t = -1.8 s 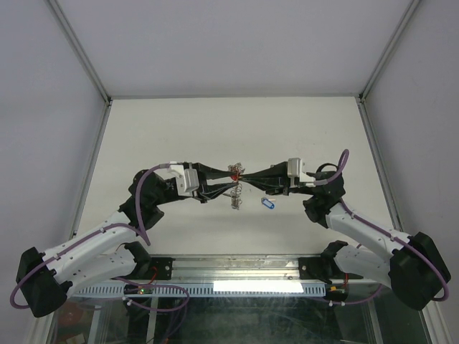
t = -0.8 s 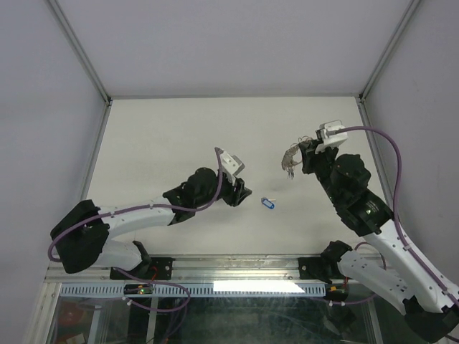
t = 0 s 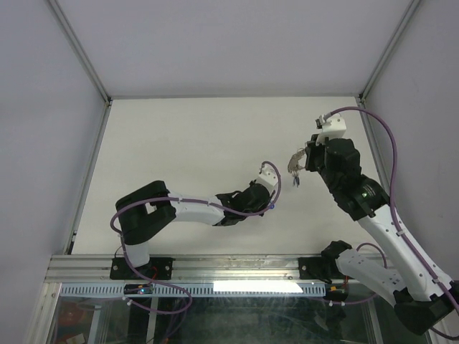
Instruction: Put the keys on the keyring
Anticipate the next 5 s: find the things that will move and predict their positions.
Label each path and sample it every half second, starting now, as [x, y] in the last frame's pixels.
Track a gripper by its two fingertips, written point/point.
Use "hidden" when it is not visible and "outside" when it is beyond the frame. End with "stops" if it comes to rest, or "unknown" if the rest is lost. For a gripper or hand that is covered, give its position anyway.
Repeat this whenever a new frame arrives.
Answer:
large metal keyring with keys: [300, 163] [297, 163] [295, 164] [282, 169] [267, 174] [250, 175] [233, 181] [230, 185] stops
key with blue tag: [268, 203] [270, 203] [265, 204] [254, 193] [241, 180] [231, 178] [229, 181] stops
robot's left gripper: [262, 198]/[267, 202] [261, 203]/[263, 204] [258, 202]/[259, 203] [249, 197]/[249, 198] [239, 177]/[239, 177] [229, 173]/[229, 174] [226, 179]/[227, 180] stops
robot's right gripper: [308, 148]/[308, 148] [306, 148]/[306, 148] [303, 151]/[303, 151] [294, 156]/[294, 156] [272, 161]/[272, 161] [248, 166]/[248, 166] [235, 169]/[235, 169] [231, 175]/[231, 175] stops

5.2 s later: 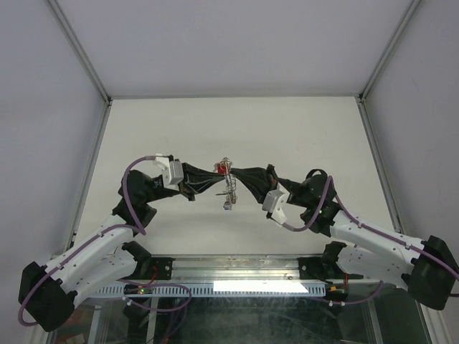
large metal keyring with keys: [228, 183] [233, 166] [236, 151] [234, 150] [234, 149] [235, 150] [235, 151] [234, 152] [235, 150] [236, 146] [234, 146]
key with blue tag: [227, 180] [230, 162] [232, 146] [232, 144] stops
robot's left gripper: [224, 175]/[224, 176] [222, 156]/[222, 157] [231, 141]/[232, 142] [229, 138]/[229, 139] stops
robot's right gripper: [230, 170]/[230, 170] [234, 148]/[234, 148] [238, 135]/[238, 135] [239, 133]/[239, 133] [239, 133]/[239, 133] [237, 135]/[237, 135] [237, 135]/[237, 135] [236, 136]/[236, 136] [235, 135]/[235, 135] [238, 128]/[238, 128] [237, 133]/[237, 133]

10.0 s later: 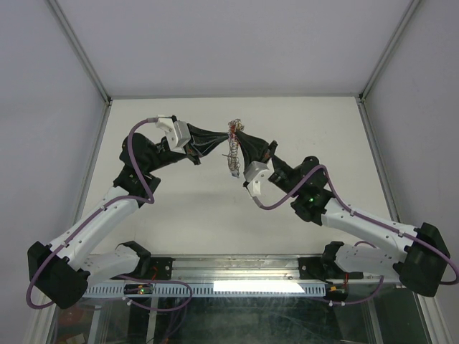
large metal keyring with keys: [234, 147] [231, 143] [230, 141] [228, 138] [228, 141] [228, 144] [229, 148] [230, 152] [230, 156] [231, 160] [232, 163]
key with blue tag: [231, 138] [230, 136] [230, 131] [230, 131] [230, 134] [230, 138] [230, 142] [231, 146] [231, 150] [231, 154] [231, 158]
robot's left gripper: [228, 134]/[228, 135] [228, 134]/[229, 135] [229, 132]/[229, 133] [231, 132]/[232, 133] [231, 133]/[233, 141] [221, 140]/[223, 150] [218, 136]/[220, 145] [237, 155]/[237, 160] [233, 153]/[233, 163] [234, 157]/[234, 164] [237, 159]/[236, 164]
robot's right gripper: [235, 131]/[235, 131] [233, 129]/[233, 129] [232, 125]/[232, 125] [231, 124]/[231, 124] [230, 123]/[230, 123] [234, 123]/[234, 123] [241, 141]/[241, 141] [235, 153]/[235, 153] [236, 158]/[236, 158] stops

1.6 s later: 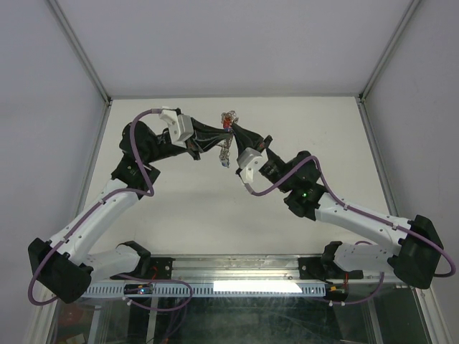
large metal keyring with keys: [227, 138] [228, 141] [229, 145] [229, 149] [230, 153] [231, 157] [231, 161] [232, 164] [233, 168] [233, 172] [234, 176]
key with blue tag: [230, 130] [230, 134] [230, 139] [231, 143] [231, 147] [231, 151] [231, 155] [231, 159] [231, 163] [231, 167] [231, 171]
robot's left gripper: [231, 133]/[232, 134] [230, 134]/[231, 142] [218, 139]/[220, 149] [220, 138]/[221, 145] [237, 157]/[236, 162] [233, 153]/[233, 164] [235, 157]/[235, 164] [237, 160]/[237, 164] stops
robot's right gripper: [231, 124]/[231, 124] [230, 122]/[230, 122] [238, 127]/[238, 127] [240, 145]/[240, 145] [236, 154]/[236, 154] [236, 158]/[236, 158] [235, 159]/[235, 159] [235, 159]/[235, 159] [236, 159]/[236, 159] [238, 157]/[238, 156] [242, 157]/[243, 155]

